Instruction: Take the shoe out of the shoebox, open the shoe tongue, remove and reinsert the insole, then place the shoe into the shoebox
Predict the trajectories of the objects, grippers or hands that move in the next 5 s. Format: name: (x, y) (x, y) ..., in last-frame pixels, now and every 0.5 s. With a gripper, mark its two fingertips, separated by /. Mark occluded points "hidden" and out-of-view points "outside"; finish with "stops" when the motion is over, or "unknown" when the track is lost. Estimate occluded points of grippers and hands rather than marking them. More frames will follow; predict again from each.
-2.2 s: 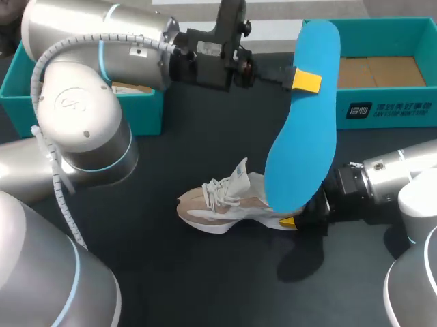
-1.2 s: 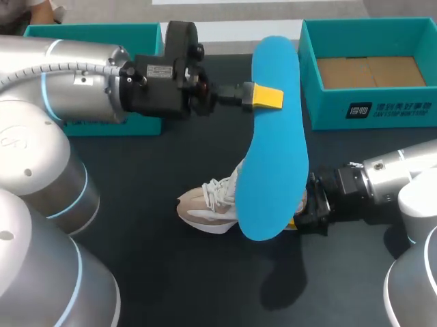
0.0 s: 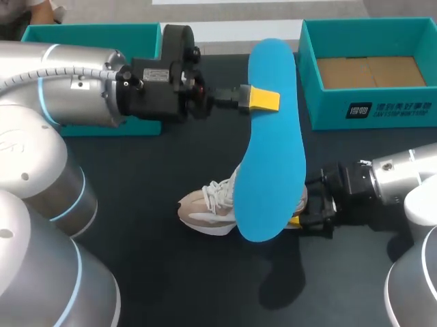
beige and white sneaker: (242, 204) (242, 204) (242, 204) (242, 204) (242, 204) (242, 204) (242, 204) (242, 204) (242, 205) (242, 203) (244, 191)
robot's right gripper: (285, 223)/(284, 193) (291, 216)/(290, 187) (295, 211)/(295, 182) (296, 207)/(296, 176) (293, 201)/(292, 169) (290, 203)/(291, 172) (285, 198)/(287, 167) (267, 199)/(268, 170) (263, 197)/(264, 186) (262, 193)/(262, 192) (262, 188)/(263, 187)

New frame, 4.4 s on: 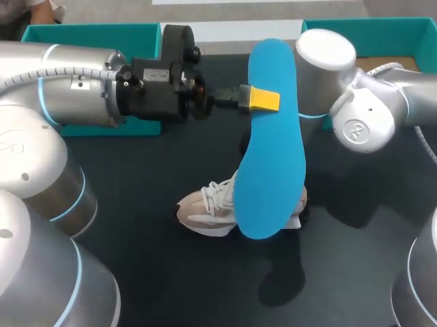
beige and white sneaker: (242, 205) (244, 193) (246, 181) (251, 182) (249, 188) (256, 193) (255, 194) (255, 197) stops
robot's right gripper: (263, 194)/(263, 193) (262, 188)/(262, 187) (266, 189)/(267, 188) (268, 201)/(269, 201) (267, 207)/(268, 207) (273, 215)/(274, 215) (271, 216)/(272, 216) (262, 217)/(274, 219) (249, 204)/(281, 210) (258, 199)/(289, 205) (261, 181)/(284, 192)

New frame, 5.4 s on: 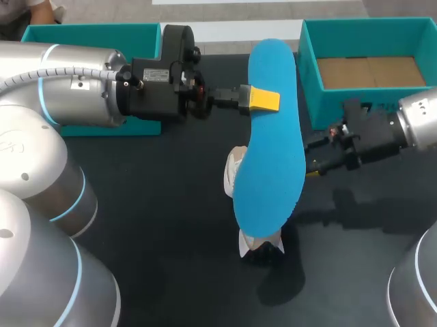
blue and black insole: (270, 146) (270, 146) (266, 138) (263, 130) (261, 120) (258, 120) (249, 130) (243, 133) (240, 140) (253, 143) (269, 145)
robot's left gripper: (279, 106)/(279, 105) (279, 106)/(279, 105) (279, 106)/(279, 105) (268, 111)/(268, 112) (266, 113)/(266, 116) (263, 120)/(263, 123) (251, 137)/(251, 139) (243, 147)/(243, 149) (240, 153)/(240, 155) (253, 169)/(253, 170) (276, 165)/(276, 166)
robot's right gripper: (282, 161)/(297, 176) (307, 129)/(313, 150) (307, 130)/(313, 151) (307, 130)/(313, 152) (307, 130)/(313, 152) (308, 130)/(313, 151) (308, 130)/(313, 151) (308, 130)/(313, 151) (307, 130)/(313, 152) (295, 123)/(295, 147) (284, 121)/(284, 138)

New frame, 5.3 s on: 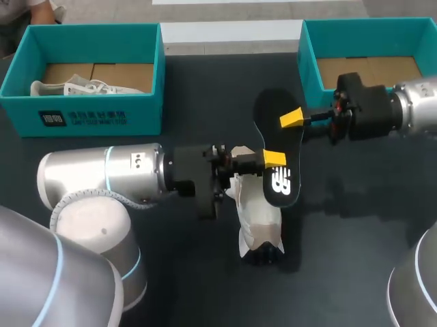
blue and black insole: (279, 146) (281, 140) (285, 148) (284, 157) (282, 160) (279, 159) (274, 159) (272, 154) (275, 151) (278, 154) (281, 156)
robot's left gripper: (285, 163)/(284, 164) (287, 162)/(286, 165) (270, 150)/(264, 173) (257, 137)/(238, 164) (262, 134)/(232, 158) (270, 130)/(232, 154) (283, 116)/(238, 134) (288, 121)/(240, 132) (294, 120)/(247, 130) (296, 116)/(250, 131) (271, 119)/(230, 141)
robot's right gripper: (280, 127)/(280, 137) (278, 129)/(278, 130) (284, 135)/(284, 136) (283, 145)/(283, 146) (281, 147)/(281, 148) (276, 144)/(276, 145) (271, 149)/(271, 150) (270, 146)/(270, 147) (271, 144)/(271, 145) (274, 142)/(274, 143) (278, 142)/(278, 144)

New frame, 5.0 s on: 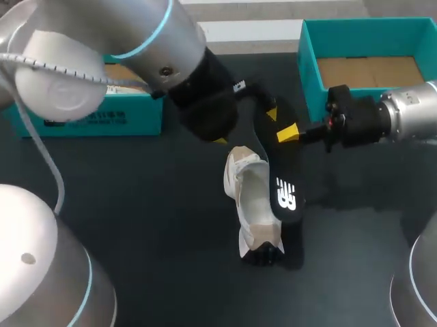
blue and black insole: (281, 156) (282, 156) (283, 157) (275, 154) (263, 157) (255, 161) (250, 162) (249, 163) (243, 160) (228, 144) (217, 131)
robot's left gripper: (271, 119)/(230, 141) (249, 126)/(215, 148) (236, 126)/(213, 151) (235, 124)/(221, 149) (239, 126)/(235, 147) (245, 130)/(245, 140) (252, 131)/(251, 136) (253, 135)/(253, 137) (250, 134)/(249, 137) (234, 133)/(234, 136) (229, 131)/(229, 135)
robot's right gripper: (278, 142)/(278, 144) (278, 142)/(278, 143) (279, 143)/(279, 144) (273, 140)/(273, 141) (259, 143)/(259, 144) (252, 147)/(252, 148) (247, 147)/(247, 148) (247, 147)/(247, 149) (264, 141)/(265, 153) (282, 143)/(288, 142) (286, 151)/(291, 134)

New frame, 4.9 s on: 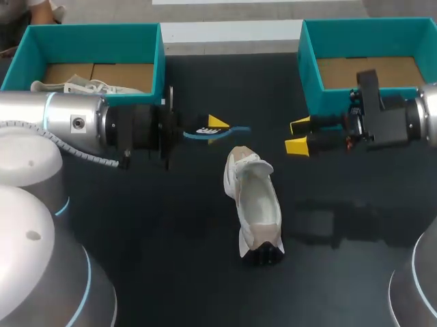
blue and black insole: (217, 131) (217, 131) (221, 140) (230, 162) (241, 196) (247, 212) (249, 213) (249, 213) (253, 221) (261, 222) (266, 221)
robot's left gripper: (229, 131)/(229, 135) (229, 131)/(229, 135) (229, 132)/(229, 135) (238, 151)/(237, 154) (251, 187)/(251, 191) (254, 203)/(254, 206) (257, 203)/(257, 206) (258, 203)/(258, 206) (259, 209)/(259, 212) (268, 212)/(268, 215) (269, 210)/(269, 213)
robot's right gripper: (286, 150)/(291, 133) (295, 165)/(299, 136) (297, 170)/(295, 134) (303, 183)/(295, 146) (301, 202)/(294, 166) (299, 221)/(294, 186) (297, 219)/(292, 184) (292, 218)/(287, 182) stops

